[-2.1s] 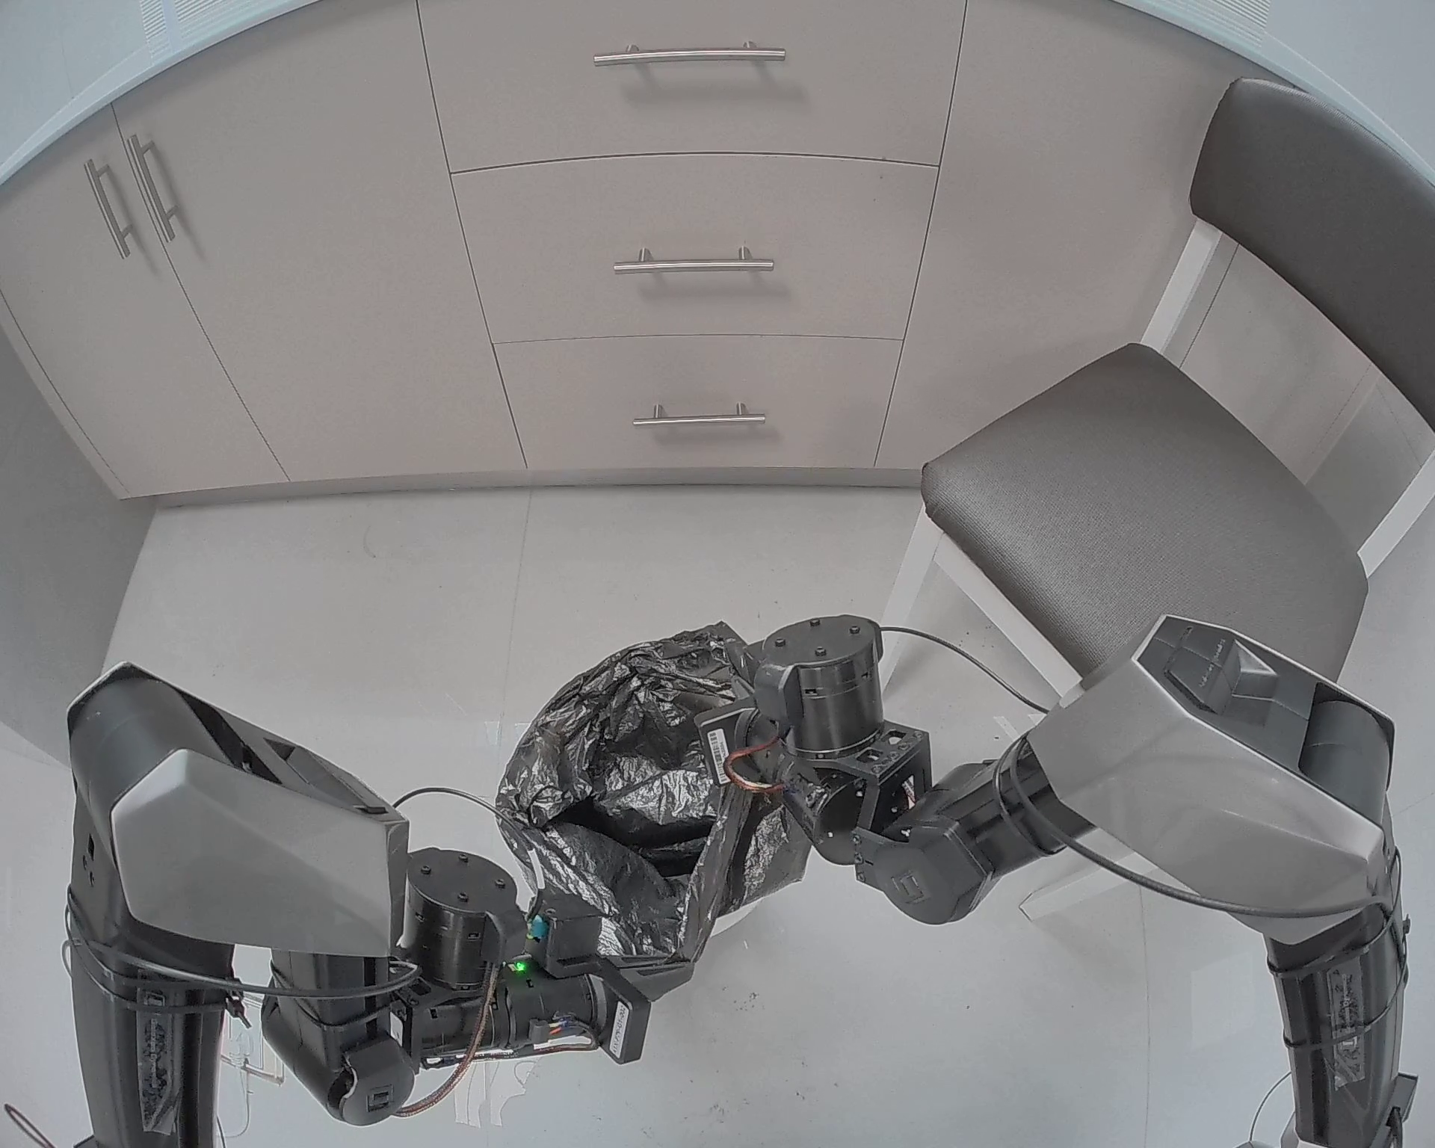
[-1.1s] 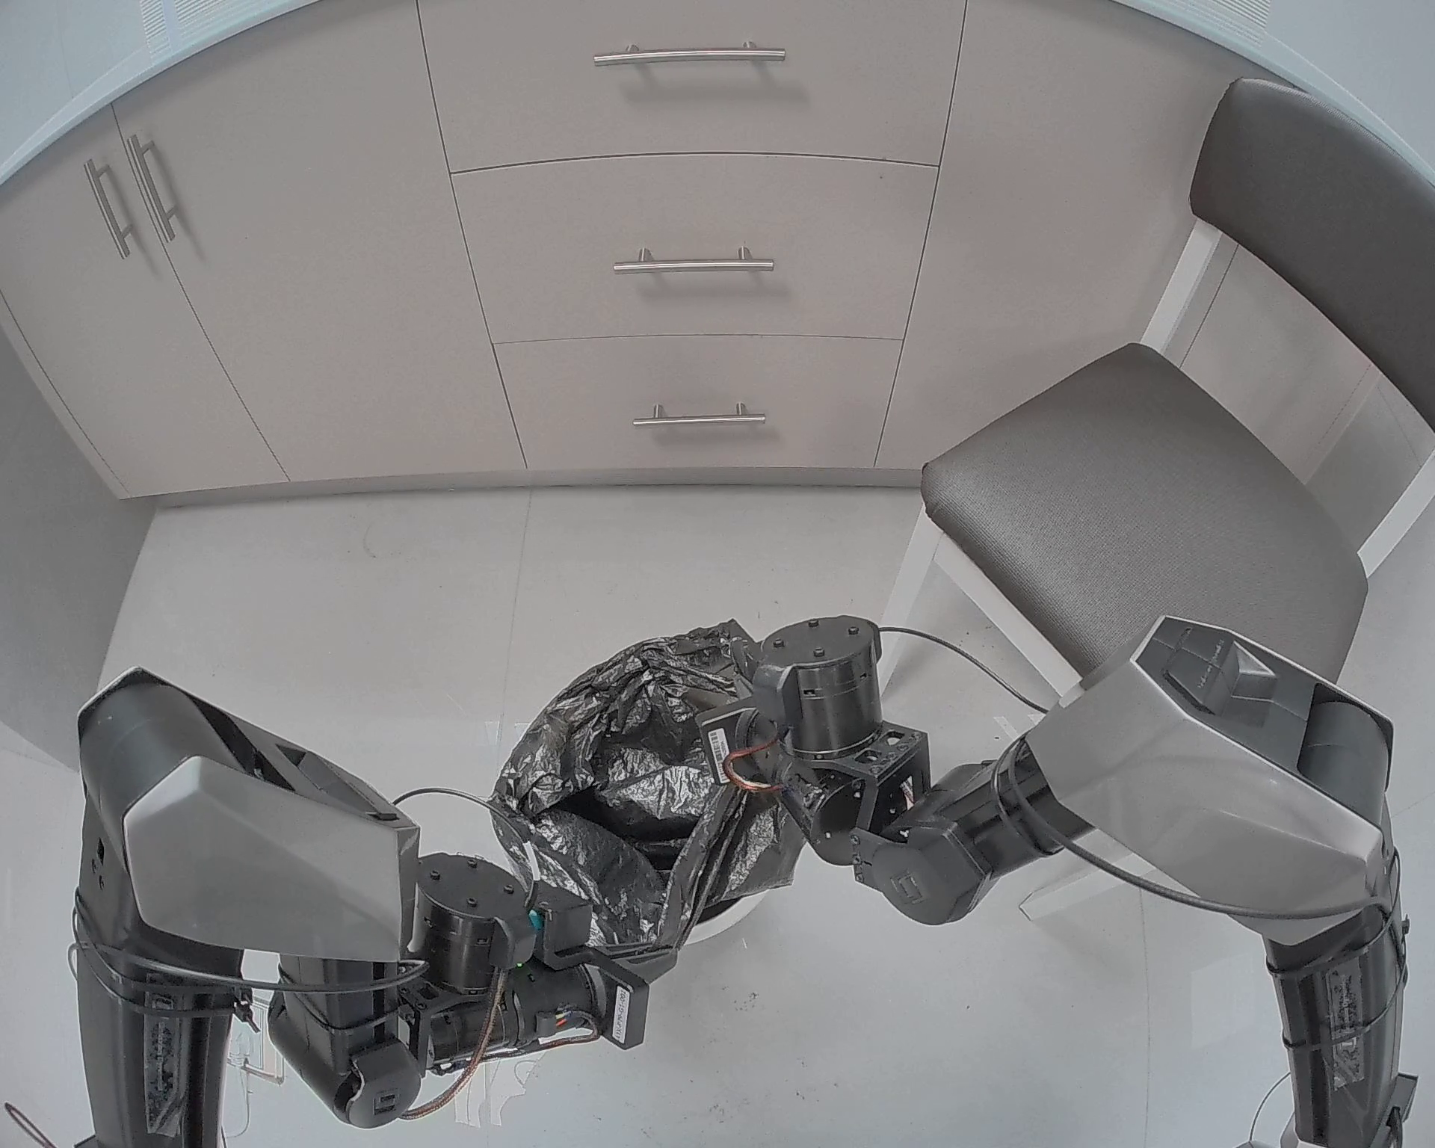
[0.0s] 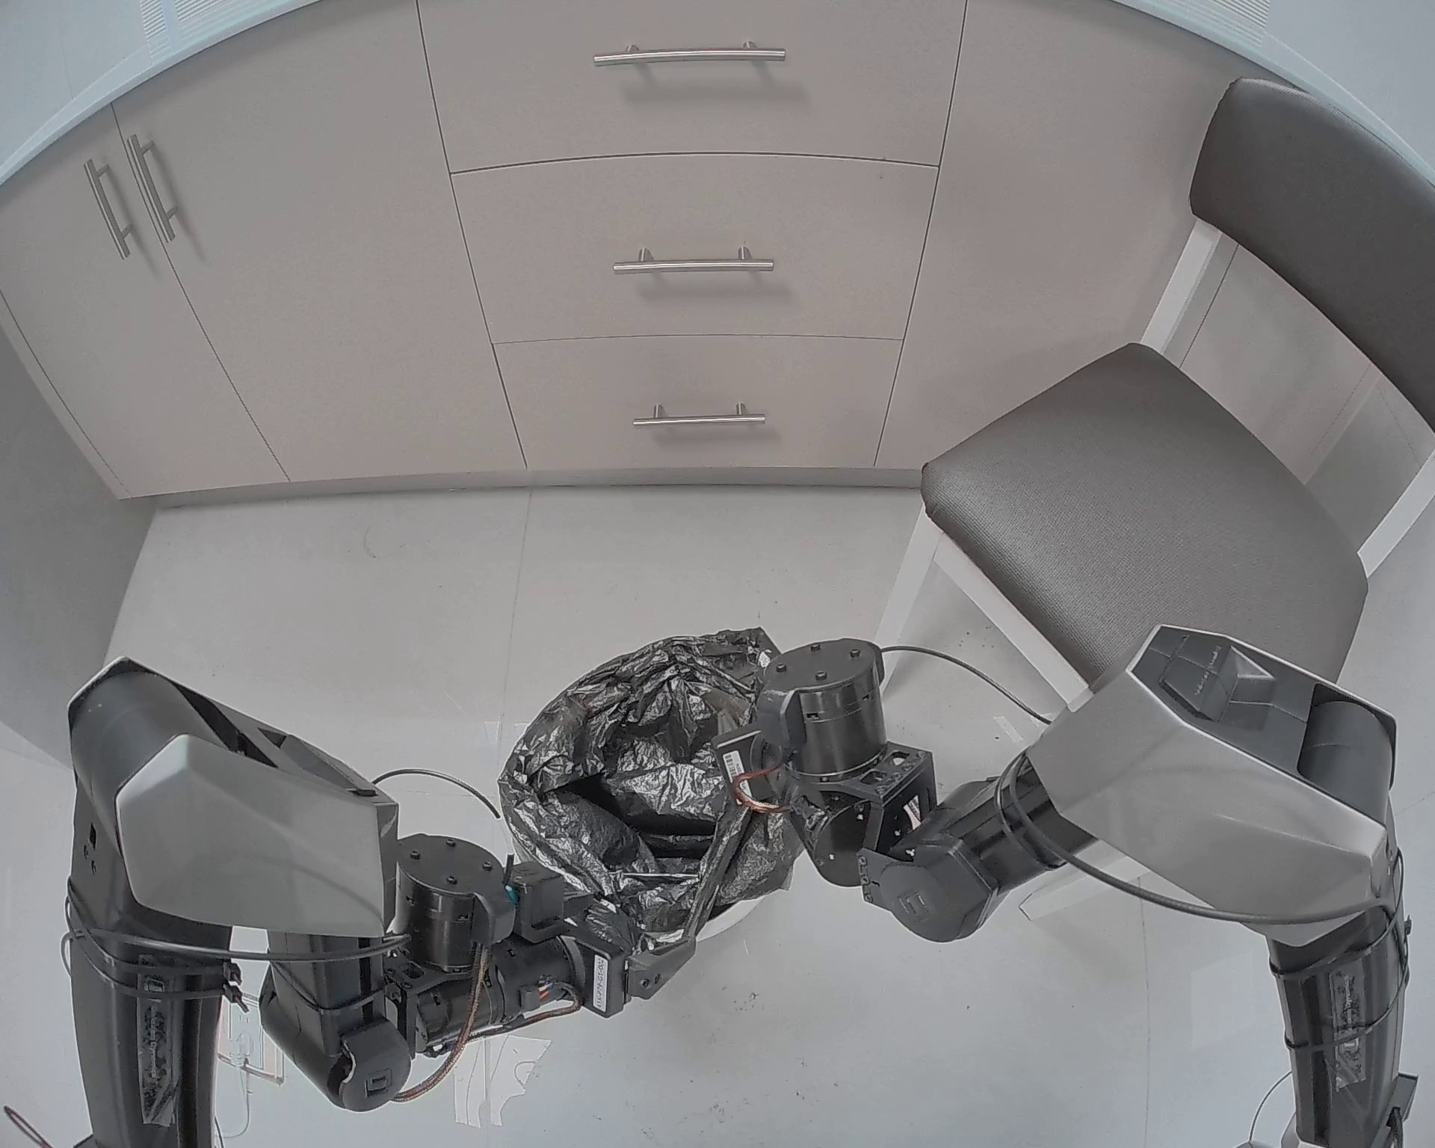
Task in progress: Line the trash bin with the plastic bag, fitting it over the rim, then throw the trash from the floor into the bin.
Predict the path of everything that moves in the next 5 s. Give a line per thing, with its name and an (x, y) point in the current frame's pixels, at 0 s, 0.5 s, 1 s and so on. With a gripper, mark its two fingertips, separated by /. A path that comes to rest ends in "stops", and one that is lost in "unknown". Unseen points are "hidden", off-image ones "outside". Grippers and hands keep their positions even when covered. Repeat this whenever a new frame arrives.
robot's left gripper: (591, 903)/(689, 945) (592, 902)/(691, 939) (591, 884)/(691, 908) (584, 770)/(683, 771) (615, 758)/(710, 762) (628, 744)/(722, 747) (646, 739)/(740, 743) (655, 740)/(746, 745) (655, 737)/(747, 743) (645, 727)/(740, 734) (643, 723)/(738, 729)
robot's right gripper: (726, 707)/(803, 679) (727, 708)/(844, 670) (811, 703)/(929, 673) (840, 720)/(958, 689) (838, 747)/(955, 713) (836, 757)/(953, 722) (835, 767)/(951, 730) (825, 776)/(939, 738) (784, 801)/(896, 757) (768, 800)/(876, 755) (774, 800)/(878, 757)

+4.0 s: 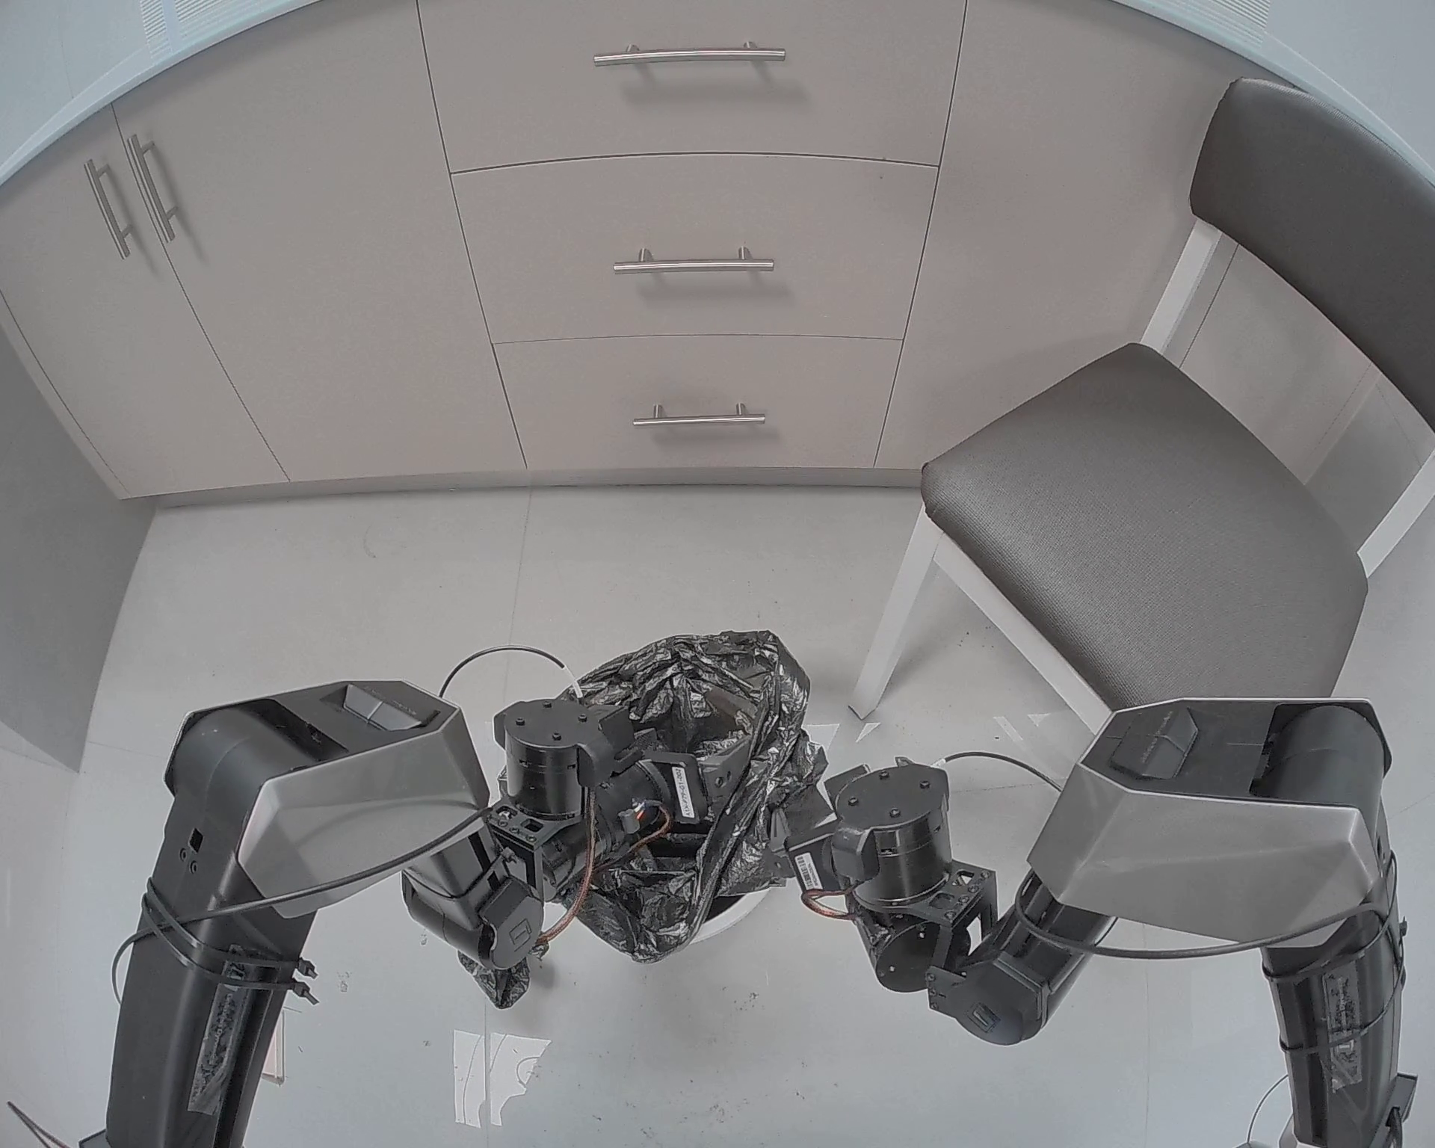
robot's right gripper: (784, 801)/(896, 757) (768, 800)/(876, 755) (774, 800)/(878, 757) (773, 810)/(873, 766) (757, 800)/(862, 755) (770, 763)/(879, 720) (771, 774)/(877, 731) (769, 793)/(872, 750) (764, 789)/(868, 747) (779, 799)/(890, 753) (719, 819)/(830, 763)

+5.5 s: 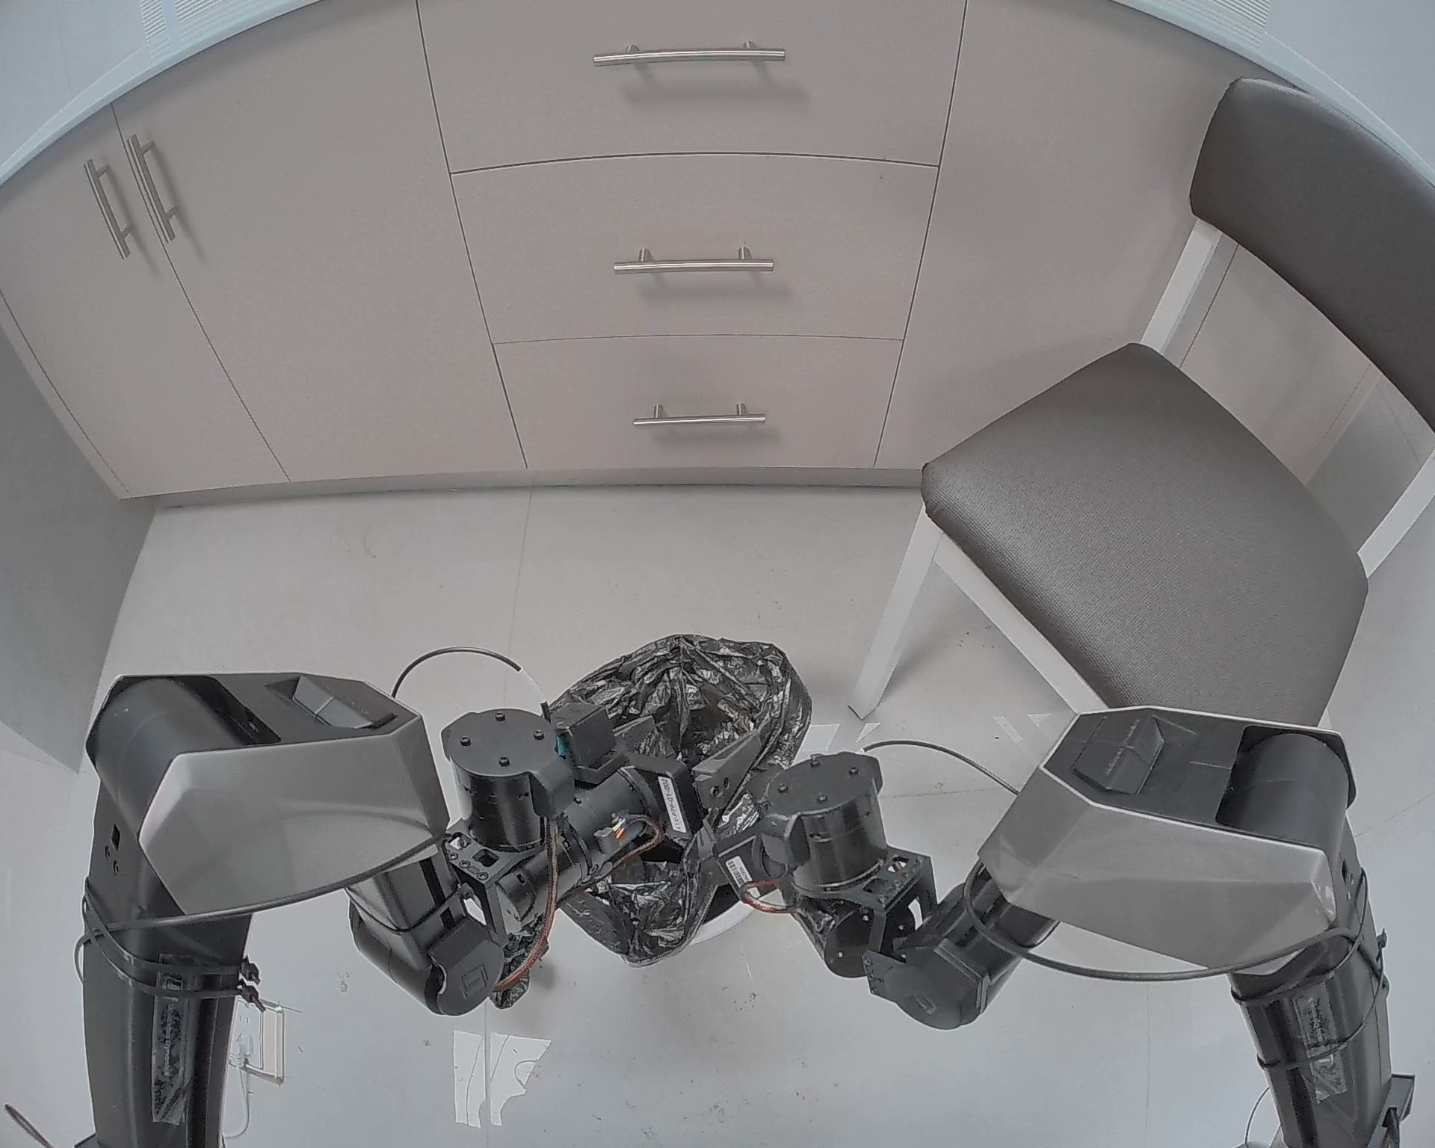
robot's left gripper: (651, 726)/(752, 738) (658, 718)/(760, 730) (648, 714)/(748, 724) (596, 672)/(693, 672) (584, 651)/(682, 648) (567, 647)/(663, 642) (563, 646)/(658, 640) (559, 647)/(654, 641) (557, 650)/(652, 644) (551, 660)/(646, 653) (551, 663)/(645, 656)
robot's right gripper: (706, 812)/(812, 755) (680, 748)/(798, 737) (665, 755)/(784, 751) (661, 776)/(781, 768) (661, 814)/(781, 802) (642, 842)/(760, 826) (632, 835)/(749, 819) (675, 820)/(713, 814) (732, 833)/(736, 833) (770, 883)/(774, 882) (764, 915)/(768, 914)

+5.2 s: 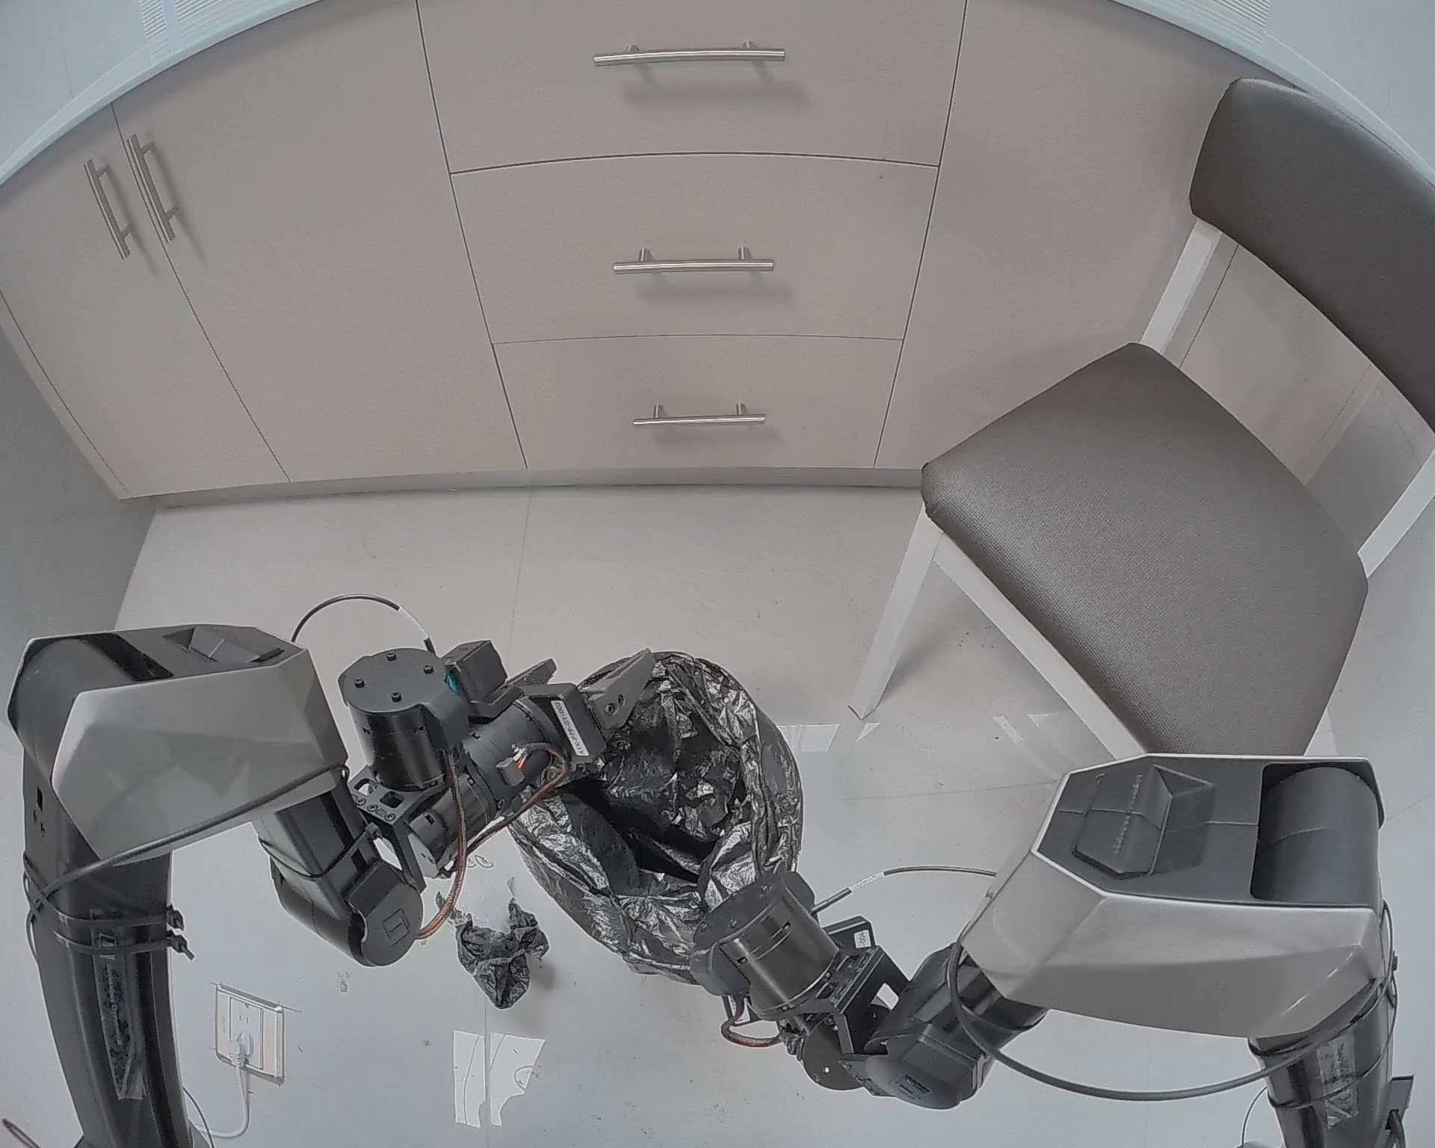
robot's left gripper: (553, 668)/(646, 659) (552, 672)/(646, 663) (550, 674)/(643, 665) (519, 649)/(610, 635) (502, 648)/(592, 633) (502, 653)/(592, 638) (501, 662)/(591, 647) (485, 667)/(574, 650) (484, 666)/(573, 649) (484, 667)/(573, 651) (479, 677)/(567, 661)
robot's right gripper: (768, 930)/(773, 928) (701, 962)/(819, 927) (615, 1023)/(745, 966) (525, 970)/(647, 916) (490, 978)/(599, 925) (496, 943)/(601, 893) (474, 975)/(577, 921) (455, 1002)/(557, 949) (468, 948)/(575, 900) (473, 946)/(578, 901) (436, 1001)/(539, 952)

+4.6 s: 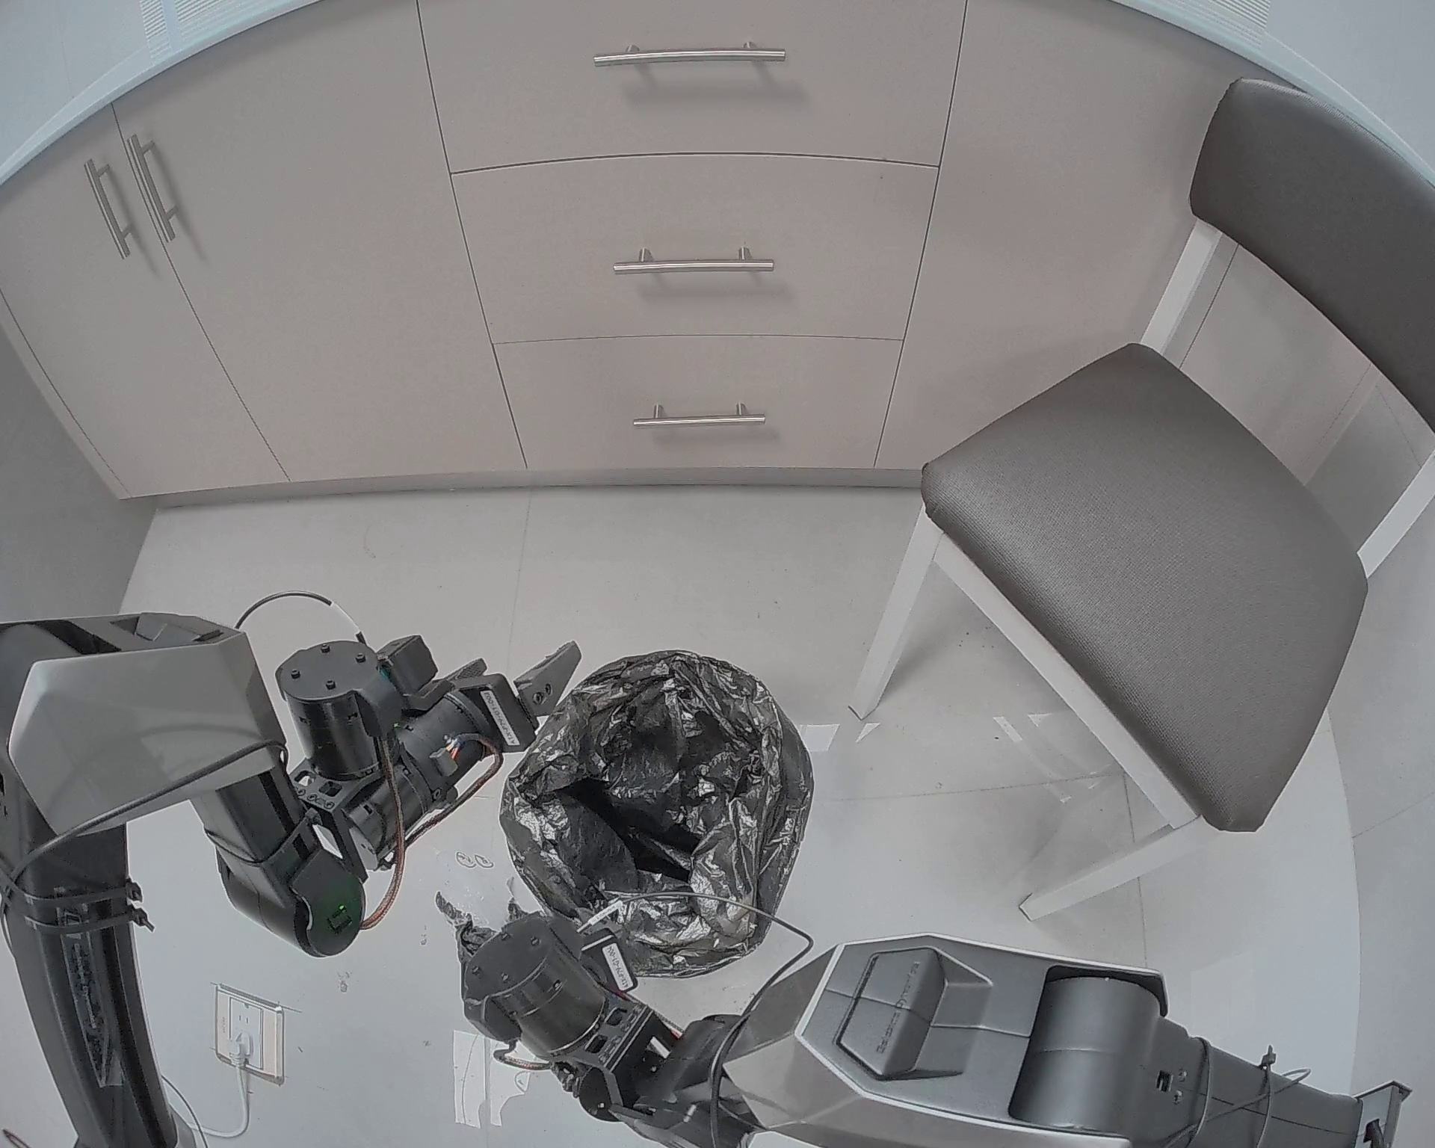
robot's right gripper: (466, 954)/(571, 910) (434, 1005)/(536, 956) (475, 952)/(591, 907) (608, 748)/(734, 721) (703, 669)/(820, 656) (715, 687)/(829, 675) (748, 670)/(856, 662) (772, 677)/(876, 671) (787, 677)/(888, 673) (772, 689)/(882, 679) (609, 845)/(728, 807)

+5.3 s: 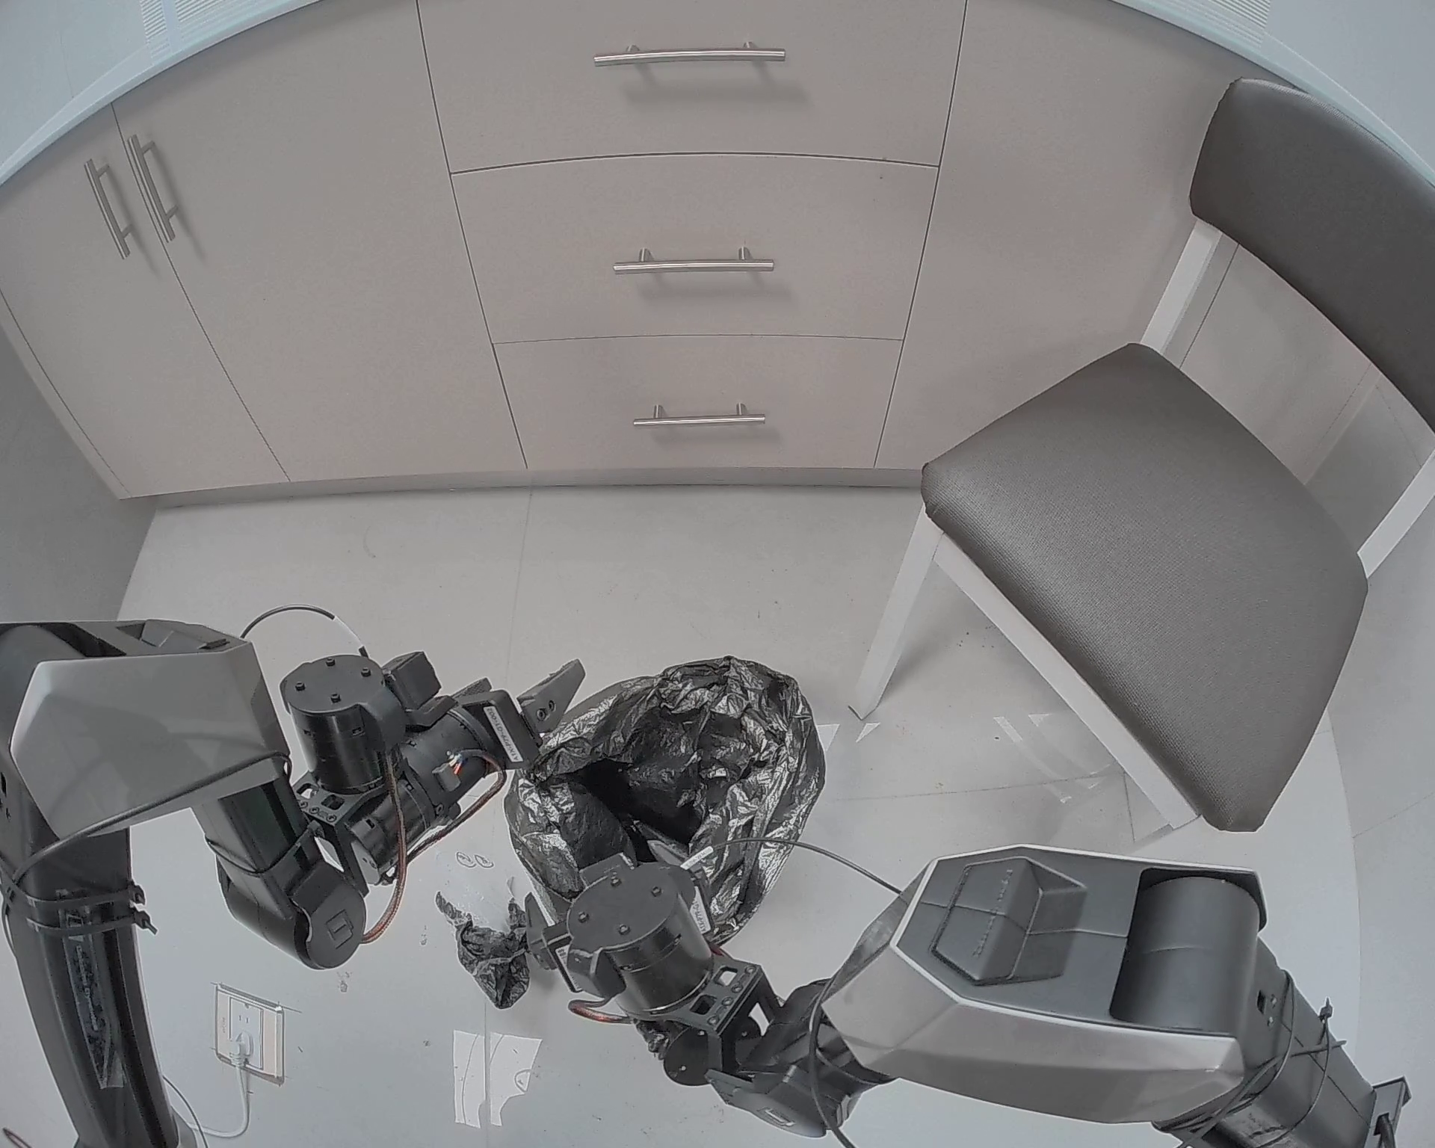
robot's left gripper: (489, 687)/(577, 669) (492, 688)/(580, 670) (491, 690)/(580, 673) (487, 692)/(575, 674) (483, 691)/(570, 672) (485, 691)/(572, 672) (487, 693)/(574, 674) (489, 691)/(575, 672) (521, 737)/(613, 735) (511, 780)/(607, 807) (504, 762)/(599, 791)
robot's right gripper: (532, 889)/(646, 842) (479, 933)/(584, 881) (457, 962)/(558, 908) (438, 978)/(538, 922) (570, 931)/(687, 886) (687, 849)/(811, 820) (693, 903)/(808, 867) (687, 937)/(797, 893) (692, 957)/(800, 907) (715, 966)/(825, 917) (711, 878)/(831, 841)

